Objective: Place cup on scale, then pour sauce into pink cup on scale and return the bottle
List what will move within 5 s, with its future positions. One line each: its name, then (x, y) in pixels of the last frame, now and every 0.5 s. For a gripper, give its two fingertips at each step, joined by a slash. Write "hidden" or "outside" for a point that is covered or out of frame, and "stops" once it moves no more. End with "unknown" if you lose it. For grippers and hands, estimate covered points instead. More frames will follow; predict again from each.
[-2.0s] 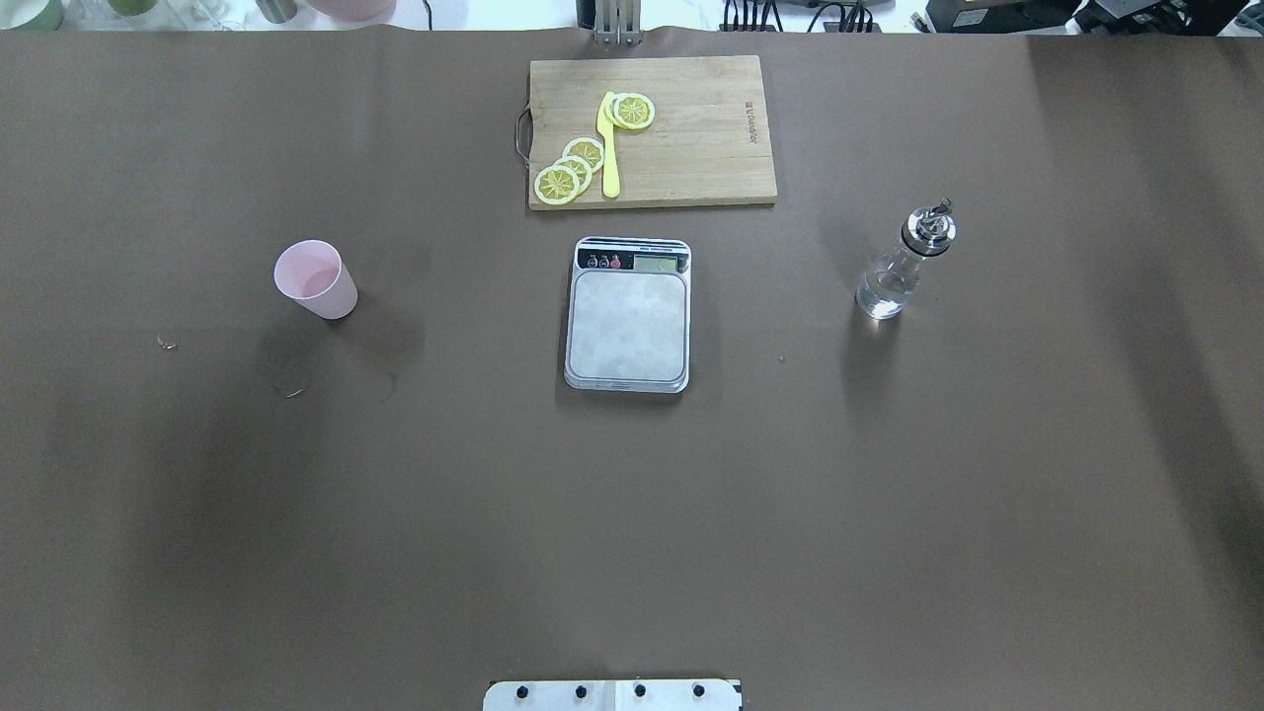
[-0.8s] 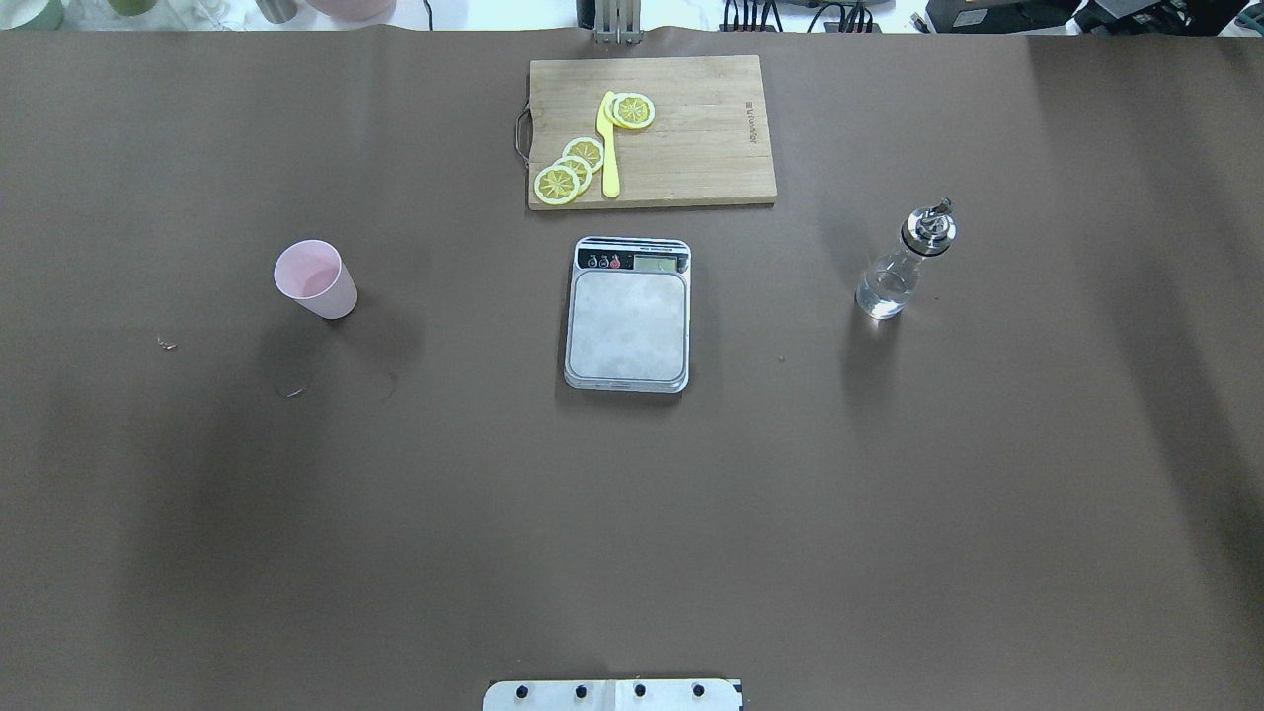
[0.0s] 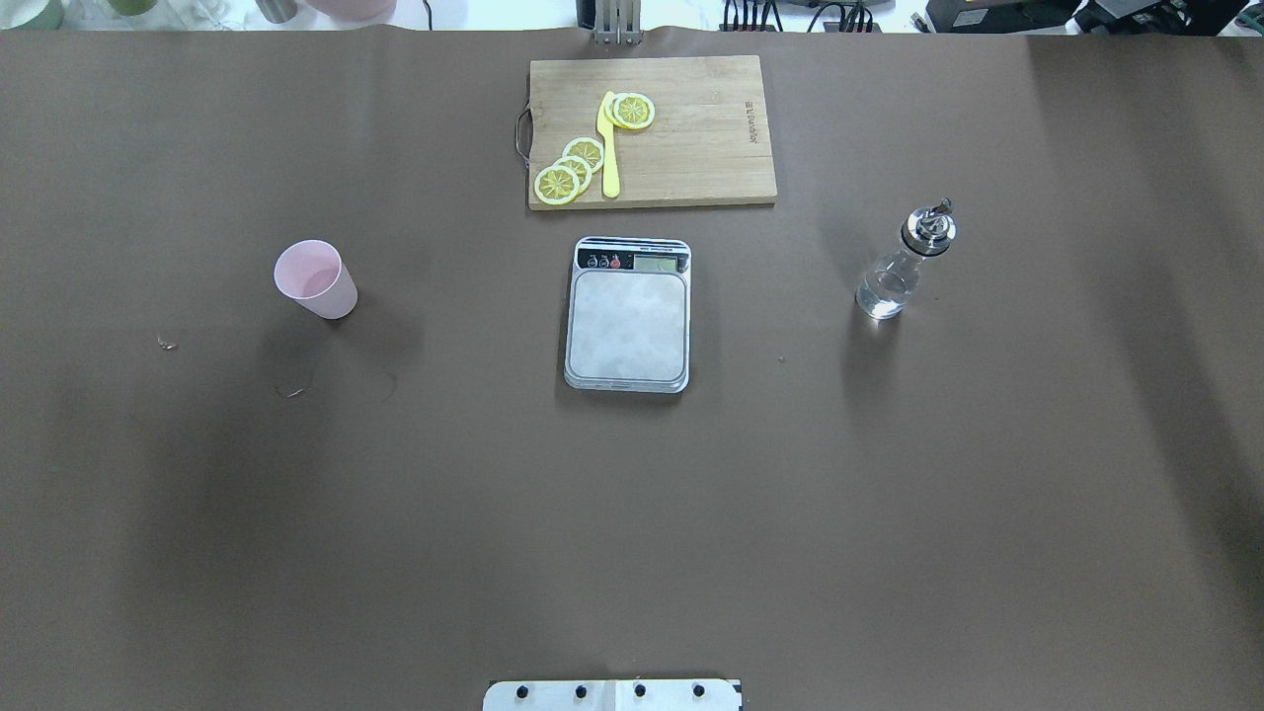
pink plastic cup: (316, 278) (316, 278) (316, 278) (316, 278) (316, 278) (316, 278) (316, 278) (321, 280) (359, 236) (482, 205) (569, 238)
robot's left gripper: outside outside outside (142, 207)/(222, 203) (204, 232)/(281, 230) (228, 254)/(302, 252) (246, 266)/(305, 265) (285, 274)/(294, 274) (325, 235)/(327, 235) (435, 195)/(437, 194) (559, 235)/(561, 234)
robot's right gripper: outside outside outside outside outside outside (1216, 149)/outside (1189, 156)/outside (1175, 155)/(1255, 131) (1133, 164)/(1214, 139) (1082, 212)/(1159, 187)

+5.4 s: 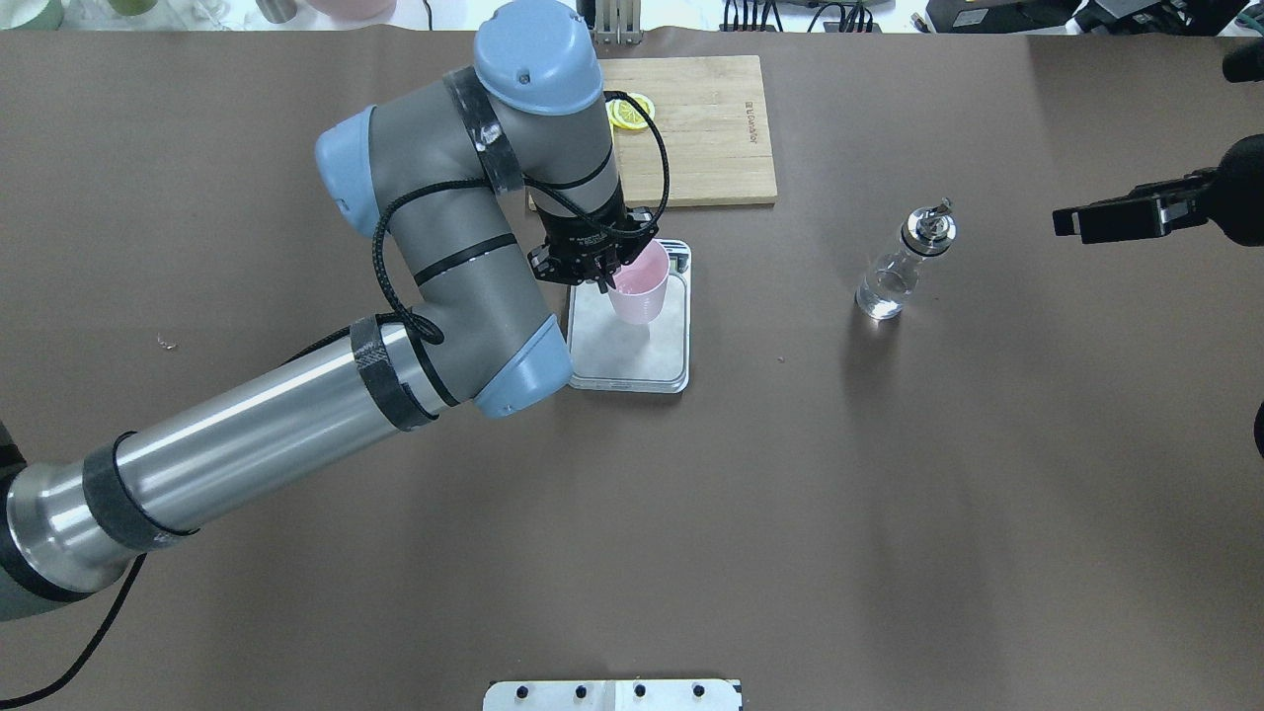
robot's left gripper: (603, 281)/(605, 281) (608, 293)/(610, 293) (587, 287)/(619, 276) (543, 254)/(618, 228) (491, 237)/(568, 212) (475, 233)/(551, 210) (460, 238)/(535, 215) stops
robot's right gripper: (1057, 222)/(1134, 198) (1051, 220)/(1128, 195) (1040, 216)/(1116, 189) (1021, 226)/(1099, 197) (970, 267)/(1044, 238) (933, 304)/(1001, 275) (904, 321)/(968, 293) (884, 310)/(947, 282) (868, 296)/(932, 269) (864, 281)/(924, 254) (867, 274)/(924, 250)

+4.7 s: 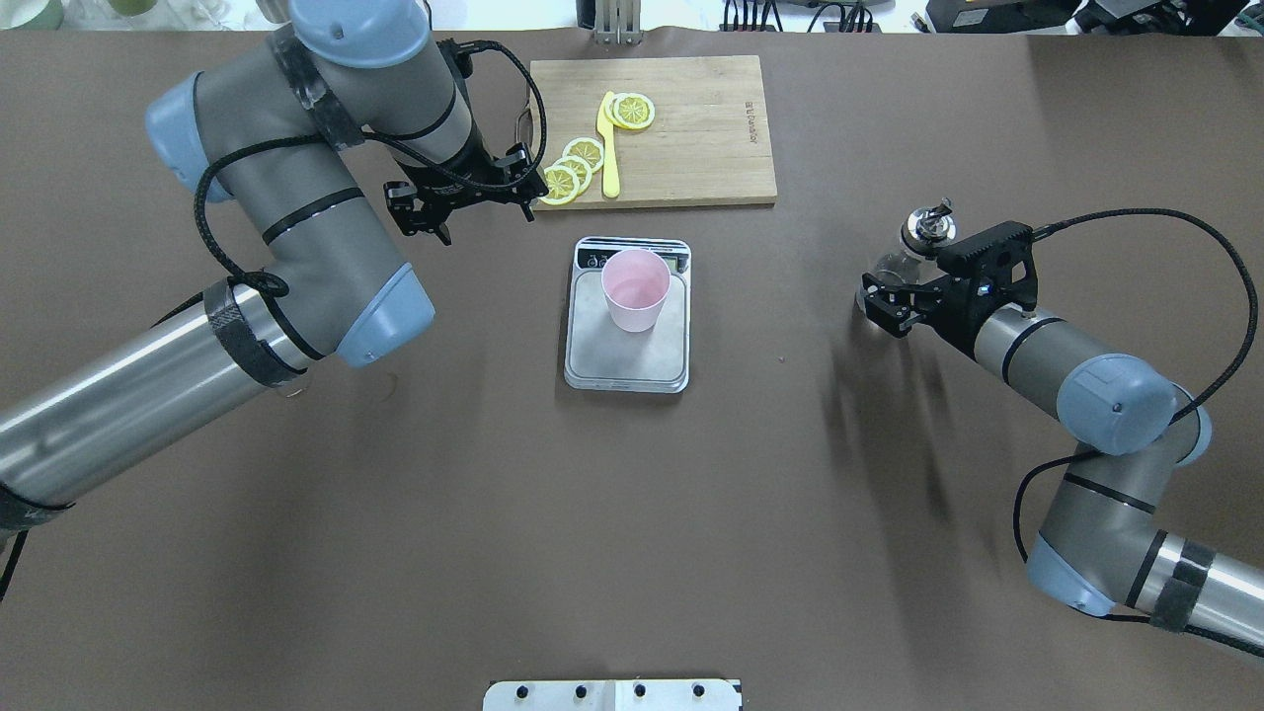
clear glass bottle with metal spout: (903, 267) (899, 265) (887, 226) (864, 199) (831, 193) (821, 207) (813, 208) (805, 227) (795, 213) (778, 208) (776, 198)
robot's left gripper: (451, 235)/(526, 214) (451, 235)/(526, 214) (425, 203)/(501, 183) (271, 156)/(352, 149) (81, 132)/(164, 152) (33, 136)/(117, 160) (28, 146)/(112, 168) (29, 151)/(112, 173) stops
robot's right gripper: (865, 276)/(923, 251) (871, 269)/(916, 249) (864, 234)/(910, 213) (834, 192)/(882, 163) (813, 196)/(858, 160) (807, 217)/(842, 174) (797, 230)/(815, 181) (797, 245)/(808, 198) (788, 227)/(796, 180) (773, 222)/(779, 176) (776, 208)/(776, 163)

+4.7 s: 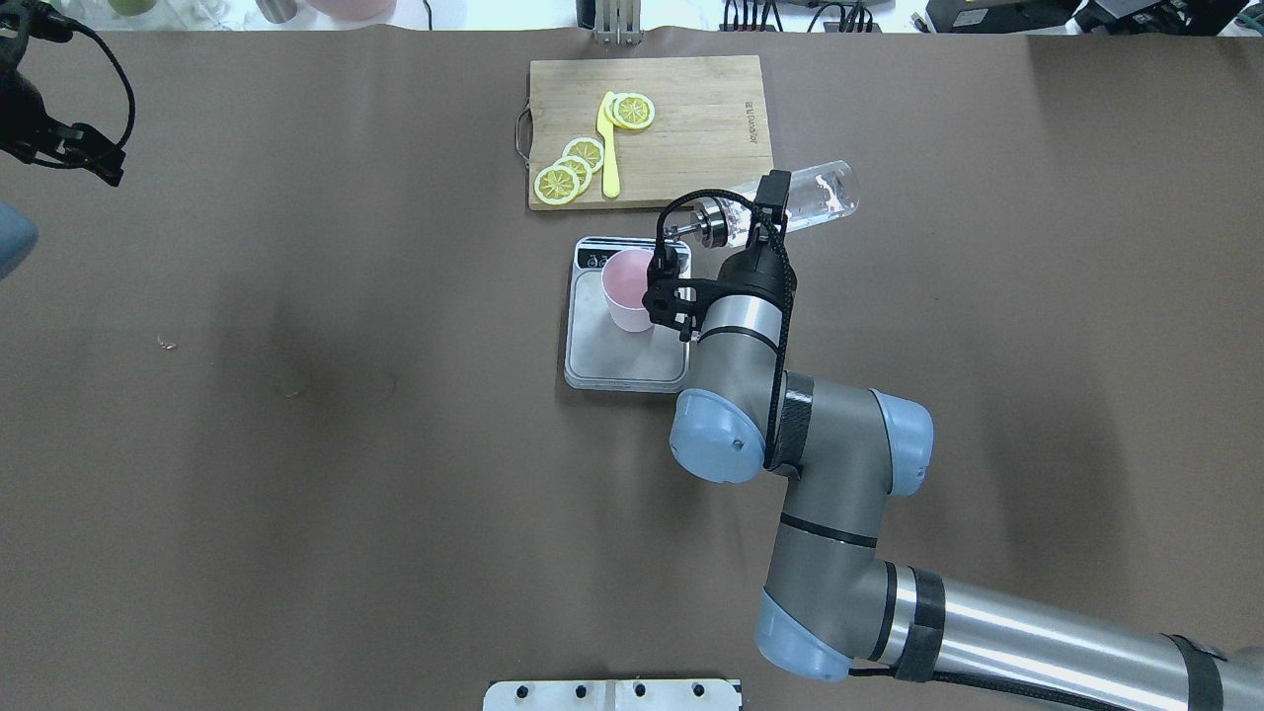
clear glass bottle with metal spout: (776, 205) (776, 191) (770, 192) (771, 196) (773, 203) (818, 177) (863, 170) (885, 175) (891, 183) (896, 186) (900, 187)
robot's left gripper: (33, 156)/(113, 178) (33, 161)/(112, 182) (34, 164)/(112, 184) (35, 163)/(113, 184) (39, 157)/(117, 178) (47, 148)/(125, 169) stops
robot's right gripper: (775, 218)/(779, 172) (774, 204)/(771, 160) (773, 206)/(768, 164) (769, 211)/(770, 169) (760, 216)/(777, 173) (802, 196)/(834, 151) (846, 189)/(895, 155) (856, 183)/(908, 166) (862, 188)/(911, 177) (869, 187)/(917, 176) (875, 192)/(923, 181)

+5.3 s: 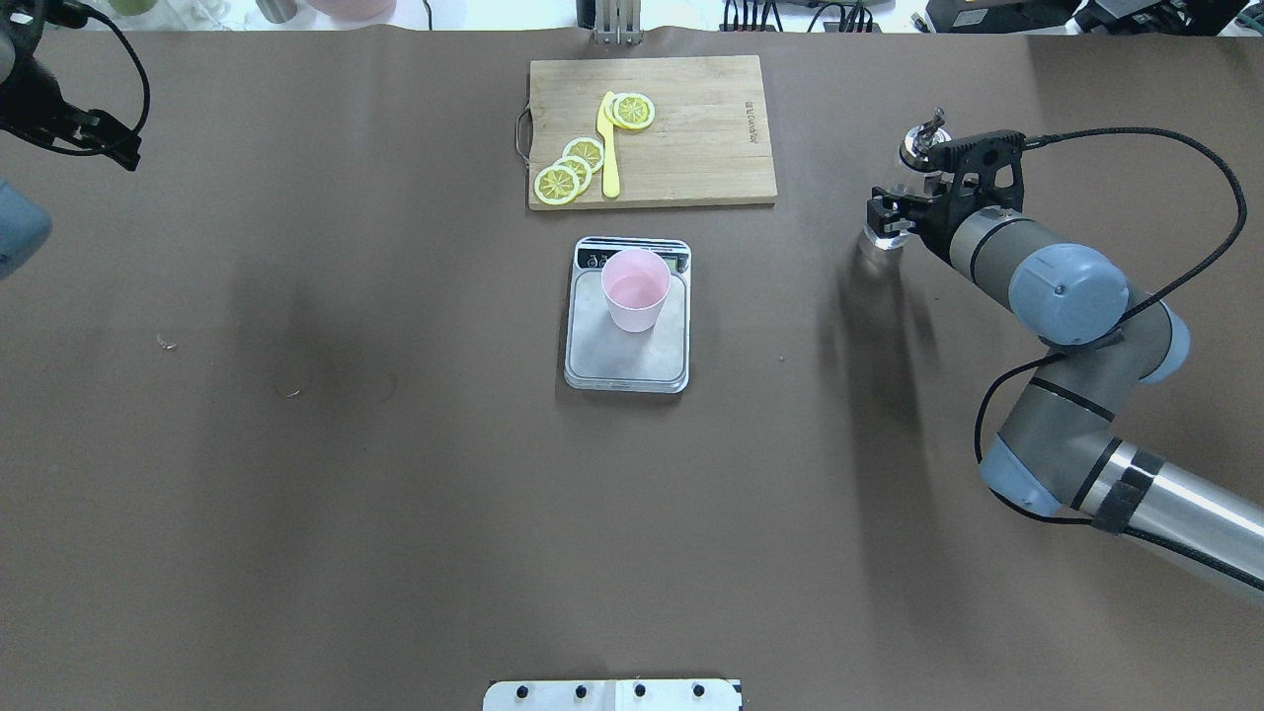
robot's left gripper: (53, 140)/(131, 162) (52, 141)/(130, 163) (52, 141)/(129, 164) (51, 143)/(129, 165) (47, 142)/(126, 165) (46, 144)/(124, 167) (42, 147)/(121, 169) (27, 150)/(107, 174) outside/(51, 148) outside outside
robot's right gripper: (876, 193)/(923, 183) (877, 199)/(924, 188) (875, 203)/(924, 192) (868, 205)/(934, 188) (878, 214)/(944, 196) (917, 237)/(983, 219) (1000, 211)/(1067, 199) (1151, 160)/(1224, 154) outside outside outside

